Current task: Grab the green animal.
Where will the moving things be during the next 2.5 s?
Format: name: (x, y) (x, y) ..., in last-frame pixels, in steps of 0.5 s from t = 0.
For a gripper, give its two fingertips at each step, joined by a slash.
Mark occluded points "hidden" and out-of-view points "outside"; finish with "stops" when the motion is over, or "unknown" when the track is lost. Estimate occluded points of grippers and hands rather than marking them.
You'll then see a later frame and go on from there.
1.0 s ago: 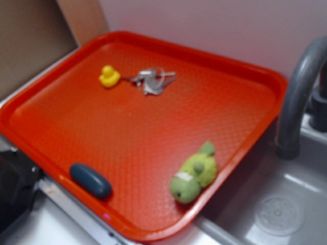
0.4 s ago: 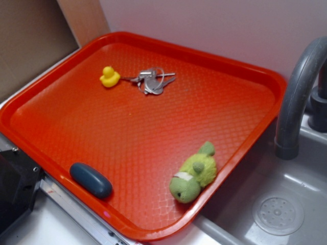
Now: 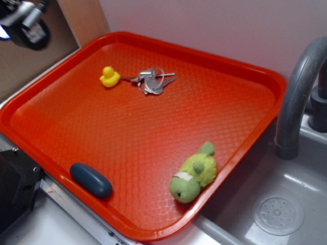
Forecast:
green plush turtle: (193, 175) (193, 175) (192, 175) (179, 156) (156, 123) (138, 97)
black robot gripper: outside outside (199, 193)/(173, 169) (185, 173)/(161, 152) (161, 138)/(140, 122) (142, 111)/(124, 98)

